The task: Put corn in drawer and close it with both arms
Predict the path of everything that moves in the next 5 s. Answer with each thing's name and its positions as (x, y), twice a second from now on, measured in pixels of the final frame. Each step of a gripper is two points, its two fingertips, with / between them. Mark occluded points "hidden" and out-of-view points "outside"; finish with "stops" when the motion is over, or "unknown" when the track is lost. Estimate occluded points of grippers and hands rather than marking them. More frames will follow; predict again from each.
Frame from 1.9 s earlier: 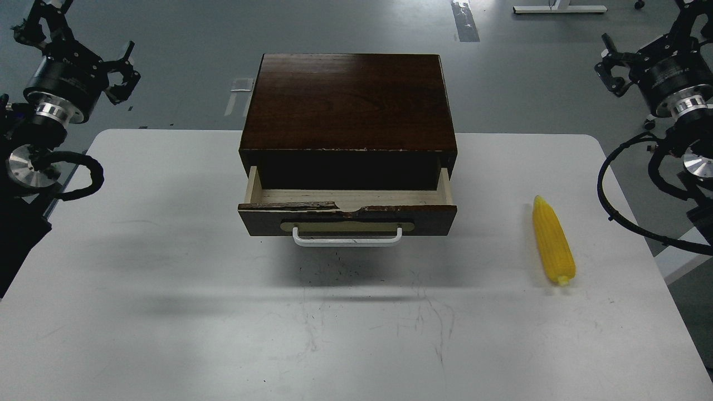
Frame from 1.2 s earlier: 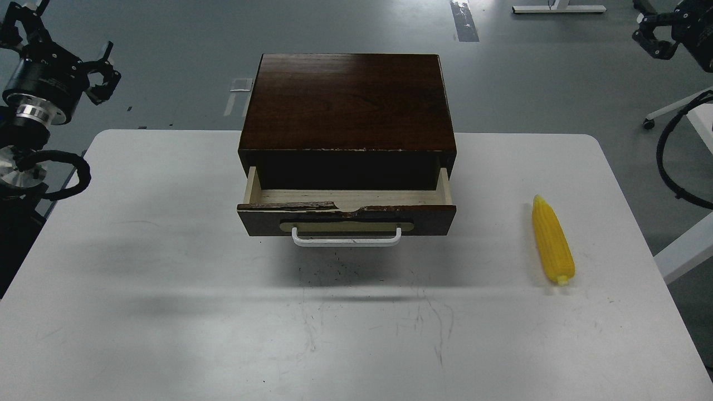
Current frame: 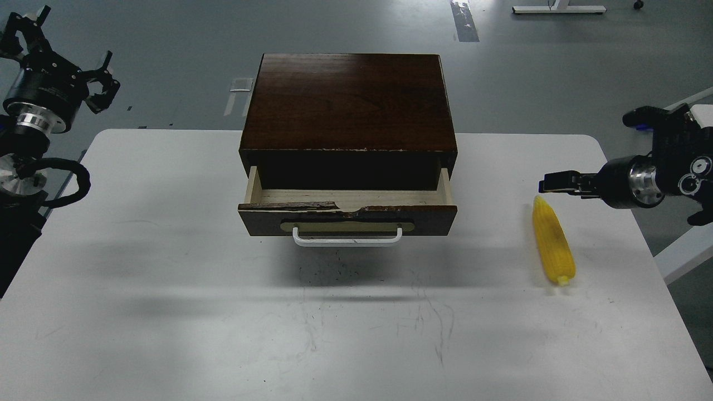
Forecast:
yellow corn cob: (554, 241) (554, 241) (542, 227) (481, 159) (420, 91) (365, 110) (339, 157) (356, 188) (349, 185) (351, 189) (358, 197)
robot's left gripper: (39, 9)/(98, 48) (45, 18)/(103, 56) (41, 22)/(99, 61) (54, 32)/(107, 71) (38, 30)/(92, 71) (19, 25)/(75, 67) (1, 22)/(60, 64) outside/(57, 65) outside/(39, 55) outside/(40, 42) (235, 2)/(240, 43)
robot's right gripper: (541, 186)/(582, 194) (539, 220)/(576, 228) (540, 233)/(552, 235) (551, 133)/(557, 134) (432, 55)/(436, 53) (322, 146)/(323, 141) (346, 170)/(346, 153) (354, 200)/(354, 160) (343, 162)/(357, 109) outside outside

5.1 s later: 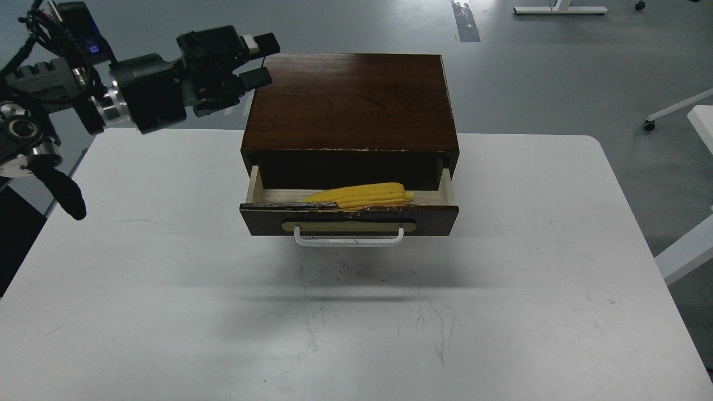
yellow corn cob: (358, 197) (358, 197) (358, 197) (358, 197) (357, 193) (357, 184) (353, 178) (352, 174) hidden hidden hidden
dark wooden drawer with white handle: (348, 203) (348, 203) (348, 203) (348, 203) (348, 200) (348, 194) (347, 187) (348, 181) (348, 178) (348, 174) (348, 172)
robot's left gripper: (284, 47)/(277, 73) (353, 189)/(353, 189) (335, 252)/(335, 252) (340, 261)/(340, 261) (332, 250)/(332, 250) (330, 226)/(330, 226) (321, 209)/(321, 209) (324, 201)/(324, 201) (328, 199)/(328, 199) (323, 191)/(323, 191) (325, 186)/(325, 186)
robot's right gripper: outside outside/(693, 24) outside/(683, 76) outside/(662, 126) outside/(663, 131) outside/(665, 131) outside/(665, 127) outside/(672, 126) outside/(678, 119) outside/(678, 118) outside/(689, 119)

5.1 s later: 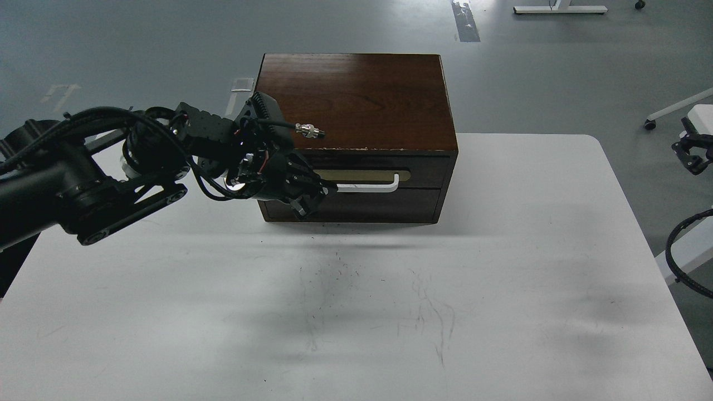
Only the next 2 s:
robot's left gripper: (328, 185)/(328, 185) (375, 168)/(375, 168) outside outside/(110, 34) (45, 61)/(103, 93)
robot's right gripper: outside/(690, 119) outside/(695, 115) outside/(706, 74) outside/(689, 69) (704, 57)/(640, 82)

